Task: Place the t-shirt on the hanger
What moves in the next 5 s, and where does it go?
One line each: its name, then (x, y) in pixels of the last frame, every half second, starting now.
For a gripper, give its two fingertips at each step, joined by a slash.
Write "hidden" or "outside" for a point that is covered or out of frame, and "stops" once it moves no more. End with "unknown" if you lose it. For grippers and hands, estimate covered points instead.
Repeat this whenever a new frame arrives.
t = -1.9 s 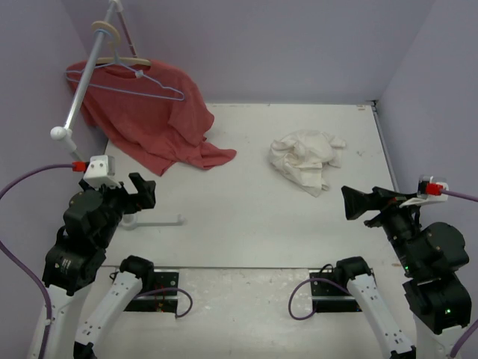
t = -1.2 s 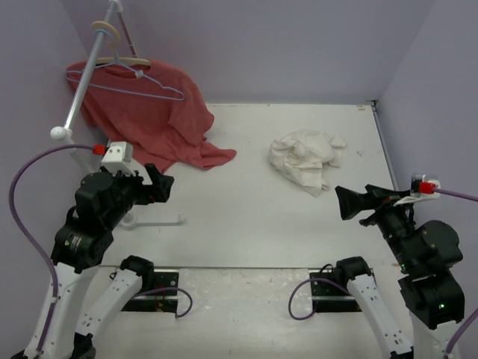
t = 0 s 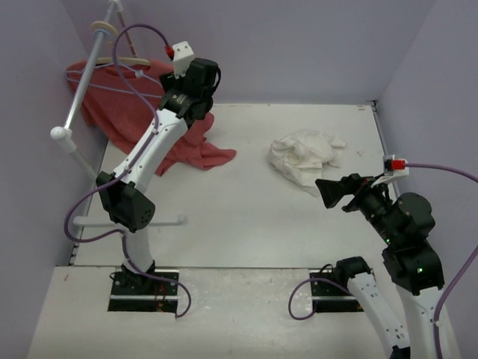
blue wire hanger: (123, 78) (123, 79) (122, 79) (122, 76) (131, 66) (129, 65) (126, 68) (121, 74) (121, 75) (126, 75) (130, 79)
red t-shirt: (149, 116) (149, 116) (149, 116) (149, 115) (162, 114) (160, 113) (158, 113) (156, 113) stops
wooden hanger: (119, 55) (119, 55) (119, 55) (119, 55) (129, 49) (128, 49) stops
robot's left gripper: (172, 95)/(195, 87) (156, 98)/(175, 90) (154, 97)/(170, 90) (159, 92)/(167, 89) (159, 93)/(162, 92) (155, 93)/(155, 93) (152, 96)/(152, 96) (149, 101)/(149, 101) (151, 100)/(151, 100) (154, 98)/(154, 98) (154, 105)/(154, 105)
robot's right gripper: (318, 179)/(342, 176) (314, 179)/(338, 177) (310, 178)/(333, 176) (308, 178)/(330, 176) stops

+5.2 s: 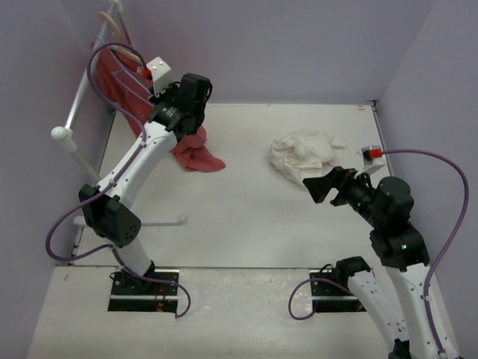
blue wire hanger: (131, 80) (123, 72) (130, 72) (133, 67) (142, 75) (177, 112) (216, 146) (214, 148) (205, 143) (206, 142) (216, 147)
white t-shirt: (305, 158) (305, 158) (305, 158) (305, 158) (305, 158) (305, 158) (305, 158) (305, 159) (303, 162) (297, 171) (294, 180)
robot's left gripper: (156, 103)/(156, 103) (148, 95)/(148, 95) (154, 95)/(154, 95) (156, 95)/(156, 95) (165, 119)/(165, 119) (167, 149)/(167, 149) (190, 178)/(190, 178) (192, 181)/(192, 181) (181, 177)/(181, 177) (179, 176)/(180, 176) (188, 182)/(188, 182)
robot's right gripper: (305, 179)/(327, 177) (305, 179)/(328, 177) (305, 179)/(328, 177) (305, 179)/(328, 177) (305, 179)/(327, 177) (303, 177)/(326, 176) (303, 166)/(328, 170) (296, 150)/(315, 153) (285, 165)/(286, 165) (251, 210)/(273, 207) (291, 173)/(307, 174)

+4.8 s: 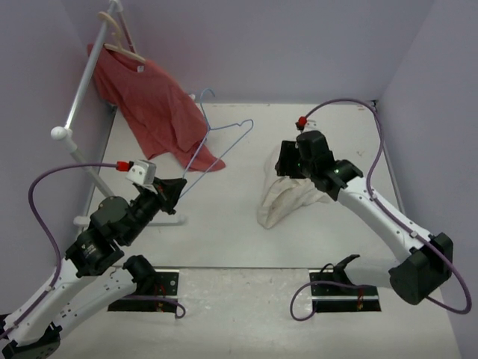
blue wire hanger: (214, 145) (221, 149) (225, 152) (236, 158) (243, 163) (248, 169) (253, 168) (261, 168) (268, 164) (271, 153) (269, 157)
white t-shirt: (294, 180) (294, 180) (294, 180) (295, 181) (295, 181) (297, 180) (299, 178) (299, 178) (298, 183) (292, 182) (285, 186)
robot's left gripper: (185, 179)/(185, 179) (191, 184)/(191, 184) (192, 186)/(192, 186) (199, 189)/(199, 189) (202, 191)/(202, 191) (210, 198)/(210, 198) (216, 196)/(216, 196) (227, 197)/(227, 197) (232, 192)/(232, 192) (236, 179)/(236, 179) (240, 186)/(240, 186)
robot's right gripper: (276, 168)/(292, 168) (291, 181)/(311, 180) (302, 180)/(305, 180) (305, 168)/(306, 168) (306, 166)/(308, 166) (305, 163)/(306, 163) (306, 152)/(307, 152) (300, 151)/(300, 151) (285, 151)/(285, 151) (274, 142)/(274, 142) (262, 158)/(264, 158)

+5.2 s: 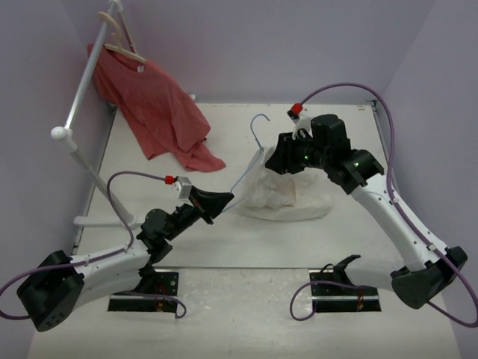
blue wire hanger: (266, 163) (265, 168) (273, 175) (279, 179) (290, 164) (295, 157) (295, 154) (294, 155) (292, 156) (290, 157) (290, 147)
white t-shirt: (282, 188) (283, 189) (287, 191) (291, 196) (296, 193) (298, 192) (298, 191) (294, 188) (281, 182) (269, 175) (277, 177)
robot's left gripper: (232, 194)/(232, 194) (227, 197)/(227, 197) (233, 202)/(233, 202) (238, 200)/(238, 200) (207, 161)/(228, 168) (221, 188)/(235, 191) (254, 202)/(267, 207) (269, 203)/(270, 204) (229, 166)/(229, 166) (212, 133)/(212, 133) (267, 130)/(267, 130)
robot's right gripper: (267, 164)/(275, 162) (281, 164)/(300, 153) (284, 170)/(298, 150) (284, 166)/(285, 163) (299, 158)/(299, 157) (306, 149)/(307, 148) (307, 148)/(308, 147) (305, 149)/(306, 148) (307, 155)/(308, 155) (308, 157)/(309, 156) (297, 138)/(298, 137)

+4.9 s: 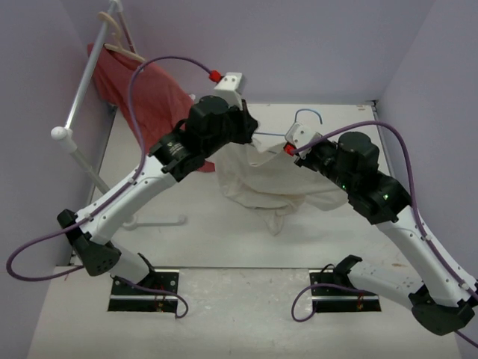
blue wire hanger: (290, 147) (290, 151) (290, 156) (290, 159) (292, 160) (298, 164) stops
white t-shirt: (276, 177) (278, 180) (280, 183) (282, 187) (288, 191) (296, 199) (299, 202) stops
robot's left gripper: (257, 124)/(257, 124) (257, 127)/(257, 127) (273, 132)/(276, 133) (284, 125)/(299, 141) (241, 130)/(264, 139) (236, 169)/(252, 172) (254, 185)/(264, 188) (254, 186)/(261, 187) (255, 183)/(261, 184) (257, 187)/(263, 188) (257, 189)/(263, 190)
robot's right gripper: (298, 139)/(298, 138) (295, 142)/(295, 142) (294, 152)/(295, 151) (290, 153)/(291, 153) (293, 154)/(294, 154) (311, 165)/(312, 164) (312, 167)/(313, 166) (310, 168)/(310, 167) stops

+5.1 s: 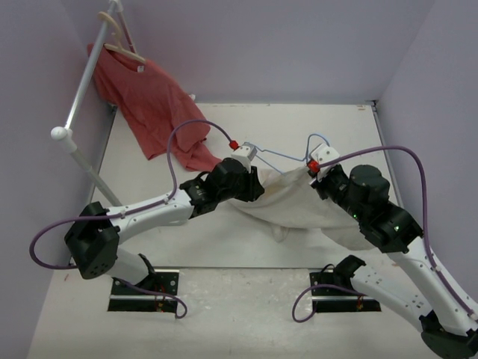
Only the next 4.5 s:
blue wire hanger: (299, 168) (298, 166) (297, 165) (297, 165) (294, 175) (296, 174) (287, 144) (291, 142) (296, 153) (295, 154)
white t-shirt: (299, 203) (299, 202) (299, 201) (299, 201) (294, 198) (289, 193) (279, 179) (272, 173) stops
robot's left gripper: (257, 189)/(263, 190) (256, 192)/(261, 193) (258, 190)/(263, 192) (260, 191)/(260, 191) (224, 148)/(224, 148) (239, 132)/(239, 132) (274, 133)/(274, 133) (219, 125)/(223, 125) (238, 134)/(251, 136) (239, 134)/(252, 136)
robot's right gripper: (307, 168)/(308, 167) (307, 166)/(308, 166) (306, 166)/(307, 165) (306, 165)/(306, 164) (305, 175)/(305, 174) (302, 172)/(303, 171) (288, 143)/(289, 142) (291, 156)/(292, 155) (299, 155)/(300, 154) (297, 155)/(298, 155)

